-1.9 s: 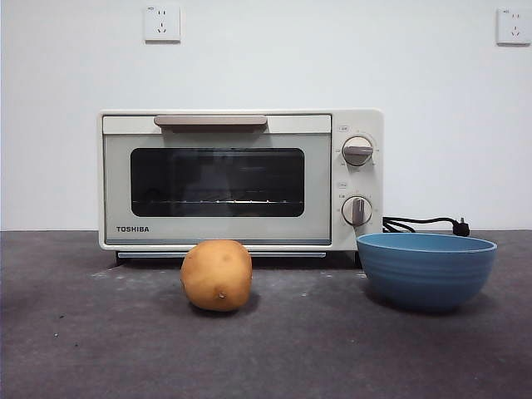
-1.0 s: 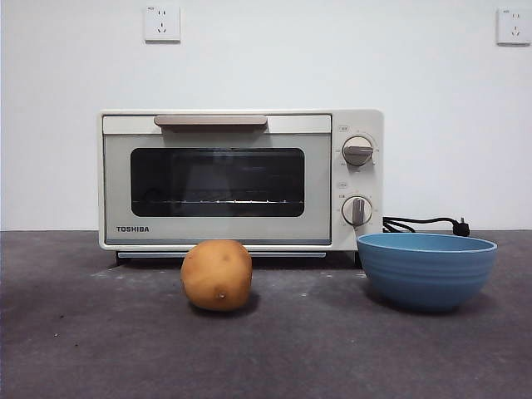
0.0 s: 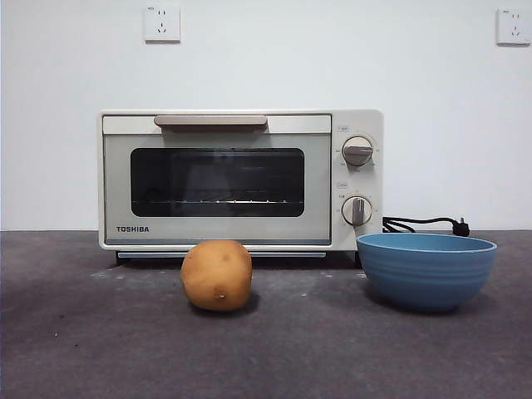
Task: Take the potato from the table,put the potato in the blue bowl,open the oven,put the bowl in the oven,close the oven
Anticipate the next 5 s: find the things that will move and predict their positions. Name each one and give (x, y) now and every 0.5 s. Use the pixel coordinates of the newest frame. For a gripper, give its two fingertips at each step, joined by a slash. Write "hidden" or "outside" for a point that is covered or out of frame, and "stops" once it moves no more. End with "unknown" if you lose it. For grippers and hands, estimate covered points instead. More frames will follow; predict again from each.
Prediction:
potato: (217, 275) (217, 275) (217, 275) (217, 275) (224, 256) (286, 162) (419, 197) (424, 256) (424, 262) stops
right gripper: outside outside outside (178, 227)/(263, 240) (191, 251)/(259, 252) (251, 156)/(322, 158) (384, 196)/(448, 187) (388, 255)/(448, 249) (397, 232)/(457, 226) (443, 118)/(505, 118) (473, 53)/(530, 56)

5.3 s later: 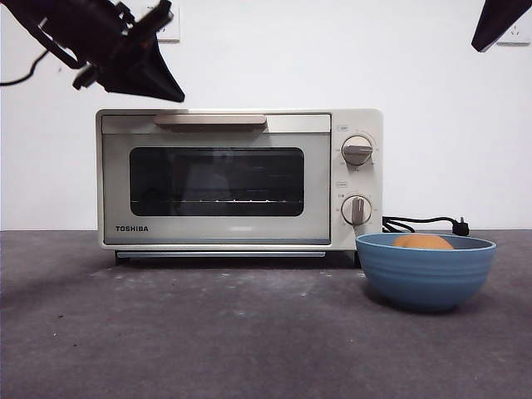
potato: (424, 265) (424, 265) (424, 265) (424, 265) (424, 265) (423, 263) (399, 219) (294, 131) (245, 159) (256, 167) (261, 174)
blue bowl: (426, 271) (426, 271) (426, 271) (426, 271) (426, 271) (427, 269) (406, 227) (299, 137) (249, 164) (259, 172) (263, 179)
oven door with glass window: (217, 180) (213, 181) (201, 226) (195, 256) stops
left gripper: (180, 101)/(184, 96) (203, 125)/(207, 121) (186, 171)/(192, 168) outside outside outside outside outside outside outside outside
right gripper: (478, 51)/(530, 54) (478, 51)/(530, 54) (477, 50)/(530, 53) (472, 116)/(530, 122) (468, 213)/(527, 223) (478, 257)/(502, 263) (459, 222)/(467, 223) (348, 133)/(355, 136) (293, 163)/(299, 165) (301, 171)/(307, 172) (300, 174)/(314, 180)

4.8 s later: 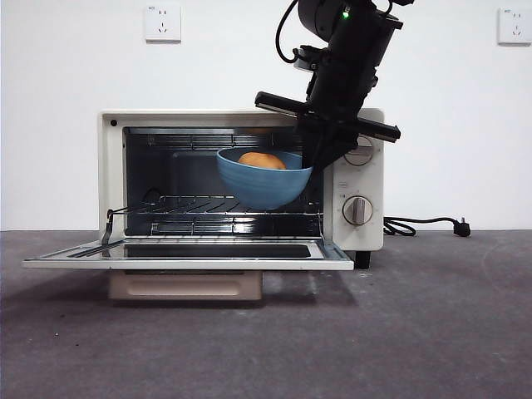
oven door with glass window: (195, 259) (195, 259) (195, 259) (195, 259) (195, 259) (195, 259) (195, 259) (195, 259) (195, 259) (198, 228) (206, 194)
left gripper: outside outside outside outside outside (49, 133)/(54, 128) (38, 231)/(43, 225) (39, 275)/(44, 269) (51, 285)/(56, 279) (69, 254)/(73, 248) (89, 201)/(93, 195)
right gripper: (306, 176)/(312, 177) (290, 170)/(317, 184) (288, 154)/(321, 160) (313, 94)/(345, 105) (345, 19)/(380, 37) outside outside outside outside outside outside

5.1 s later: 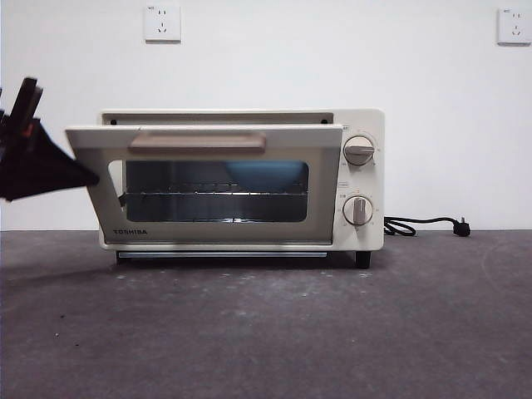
left gripper: (95, 184)/(99, 178) (103, 136)/(107, 131) (76, 97)/(80, 92) (24, 23)/(29, 18) outside outside outside outside outside outside outside

